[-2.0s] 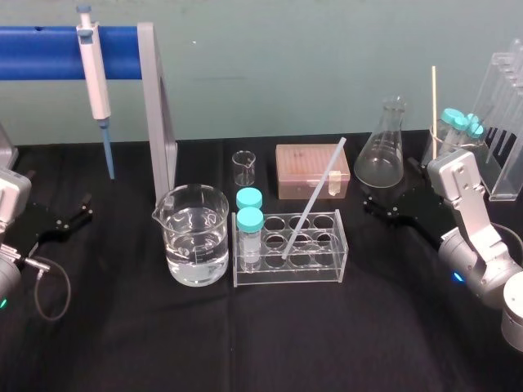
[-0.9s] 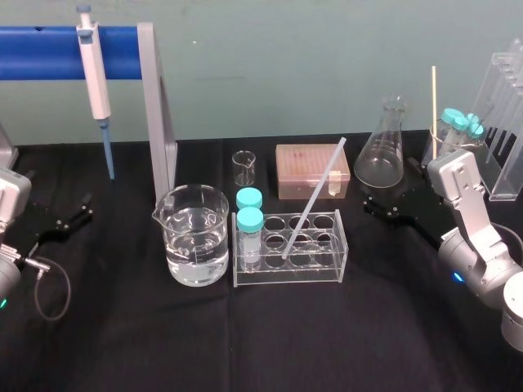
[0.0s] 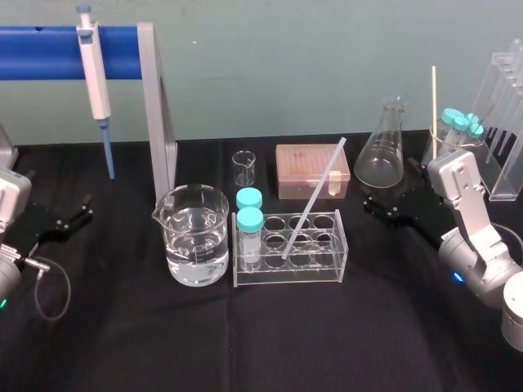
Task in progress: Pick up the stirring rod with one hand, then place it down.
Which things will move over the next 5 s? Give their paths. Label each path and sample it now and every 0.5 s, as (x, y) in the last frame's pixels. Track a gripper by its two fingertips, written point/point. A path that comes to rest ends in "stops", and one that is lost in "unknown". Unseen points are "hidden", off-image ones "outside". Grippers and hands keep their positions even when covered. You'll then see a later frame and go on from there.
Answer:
robot's right gripper: (364, 186)/(408, 161) (364, 179)/(409, 154) (344, 173)/(389, 148) (332, 163)/(376, 140) (324, 154)/(364, 135) (312, 155)/(350, 138) (303, 161)/(339, 144) (303, 161)/(339, 144) (304, 160)/(337, 144) (313, 156)/(329, 148) (321, 154)/(325, 152)

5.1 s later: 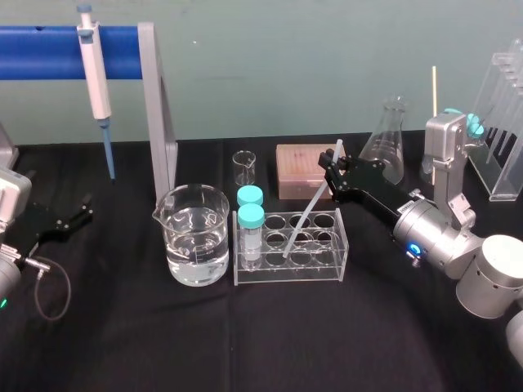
translucent white stirring rod: (315, 198) (315, 198) (318, 181) (321, 152) (329, 126) (343, 130) (347, 142) stops
robot's right gripper: (321, 154)/(325, 153) (321, 154)/(325, 153) (321, 136)/(325, 134) (322, 104)/(326, 102) (329, 80)/(333, 78) (342, 86)/(346, 84) (341, 98)/(346, 96) stops

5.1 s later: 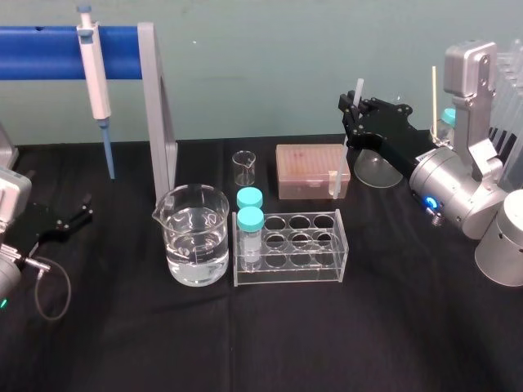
translucent white stirring rod: (347, 139) (347, 139) (347, 139) (347, 139) (347, 139) (345, 138) (331, 138) (312, 143) (306, 150) (300, 156) (302, 160)
robot's right gripper: (342, 96)/(346, 94) (342, 96)/(346, 94) (342, 96)/(346, 94) (342, 96)/(346, 94) (342, 96)/(346, 94) (342, 96)/(346, 94) (323, 93)/(328, 91) (292, 104)/(297, 101) (282, 112)/(287, 109) (285, 116)/(290, 113) (291, 118)/(295, 115)

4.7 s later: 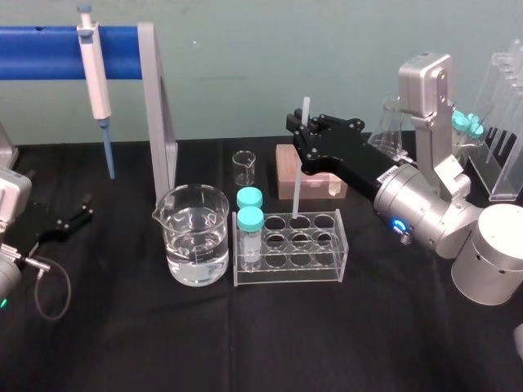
translucent white stirring rod: (300, 158) (304, 161) (303, 168) (303, 175) (303, 182) (302, 188) (302, 191) (301, 192) (295, 195) (291, 197) (291, 197)
robot's right gripper: (287, 117)/(292, 114) (291, 120)/(296, 117) (290, 128)/(295, 125) (291, 138)/(296, 135) (288, 145)/(293, 142) (287, 152)/(291, 149) (287, 154)/(291, 151) (287, 154)/(291, 151) (277, 156)/(296, 145) (268, 162)/(305, 140) (266, 163)/(307, 139)

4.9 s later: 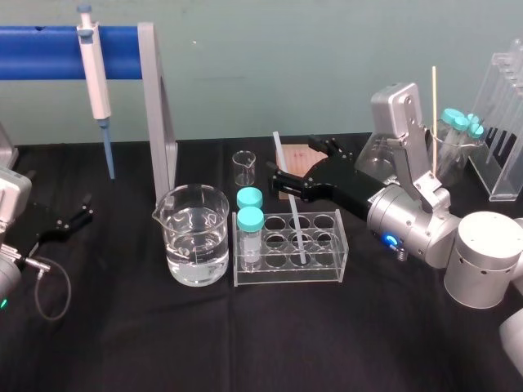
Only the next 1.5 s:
robot's right gripper: (266, 163)/(307, 139) (270, 160)/(311, 137) (327, 151)/(374, 135) (342, 174)/(389, 160)

